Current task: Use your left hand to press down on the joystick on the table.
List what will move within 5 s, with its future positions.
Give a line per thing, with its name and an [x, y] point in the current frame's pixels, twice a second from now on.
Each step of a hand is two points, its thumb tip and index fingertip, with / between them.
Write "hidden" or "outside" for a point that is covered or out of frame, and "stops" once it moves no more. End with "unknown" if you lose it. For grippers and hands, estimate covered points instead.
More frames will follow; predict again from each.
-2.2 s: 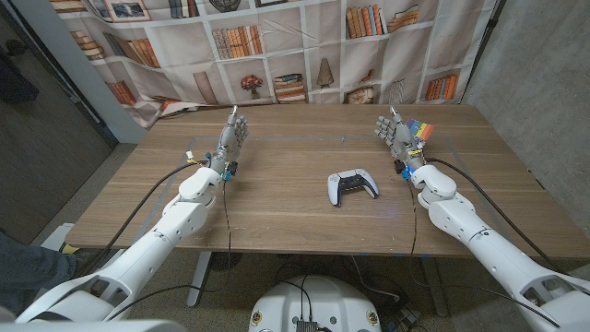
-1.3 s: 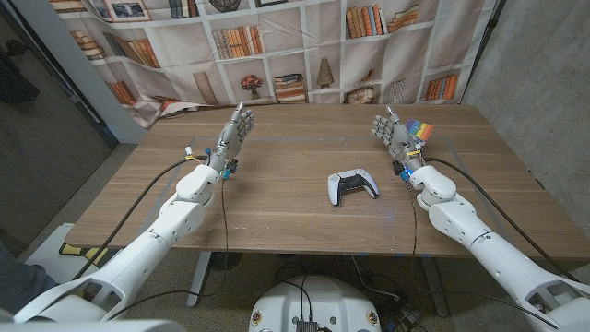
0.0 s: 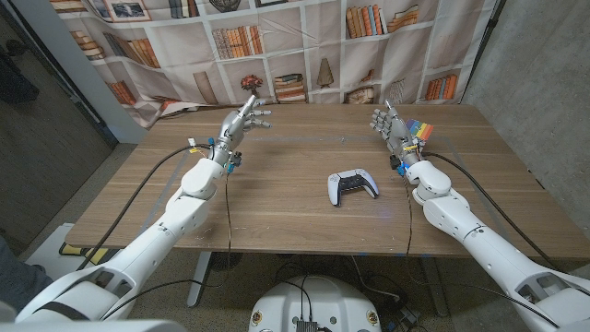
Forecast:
left robot hand: [254, 95]/[268, 101] [248, 90]/[263, 101] [254, 96]/[261, 96] [271, 108]/[265, 94] [278, 113]/[273, 94] [283, 115]/[282, 95] [291, 119]/[292, 100] [301, 126]/[306, 108] [310, 132]/[322, 116] [315, 136]/[333, 127] [322, 140]/[343, 140]

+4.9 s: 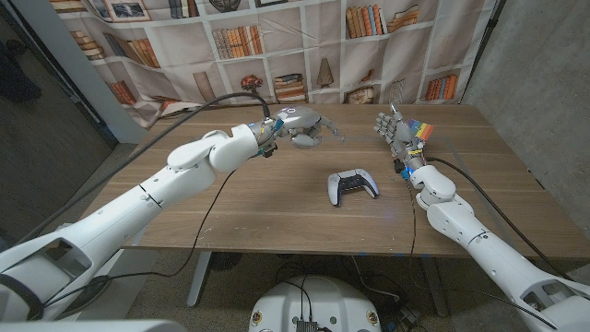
left robot hand: [321, 138]/[343, 139] [325, 145]/[343, 148] [329, 150]/[343, 156] [330, 153]/[342, 162] [331, 156]/[340, 165] [332, 158]/[339, 167] [333, 160]/[340, 169] [334, 163]/[340, 173] [334, 167]/[341, 175] stops

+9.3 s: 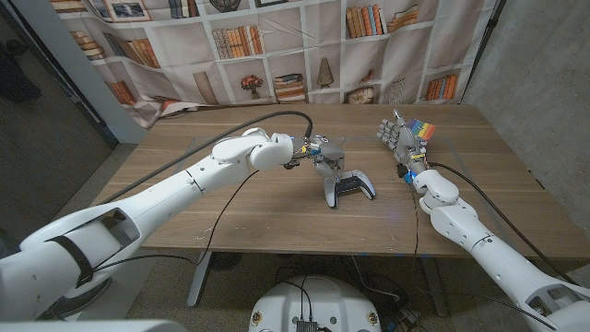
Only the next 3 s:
left robot hand: [332, 172]/[337, 182] [333, 172]/[338, 182] [333, 173]/[339, 182] [334, 173]/[340, 182] [334, 172]/[340, 179] [334, 165]/[342, 172] [333, 157]/[343, 164]

